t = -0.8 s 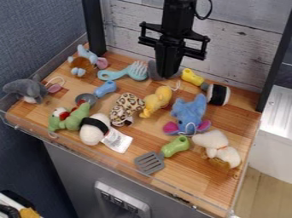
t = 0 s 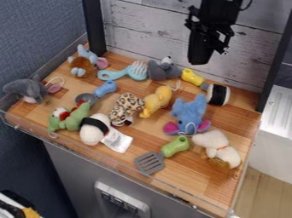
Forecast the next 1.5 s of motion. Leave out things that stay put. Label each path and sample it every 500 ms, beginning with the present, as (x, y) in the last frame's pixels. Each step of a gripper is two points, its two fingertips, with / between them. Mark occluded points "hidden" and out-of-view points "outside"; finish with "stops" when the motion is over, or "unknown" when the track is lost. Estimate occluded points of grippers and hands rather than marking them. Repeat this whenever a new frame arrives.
black robot gripper: (193, 63)/(201, 63) (203, 62)/(212, 72) (199, 81)/(215, 96) (191, 95)/(211, 111)

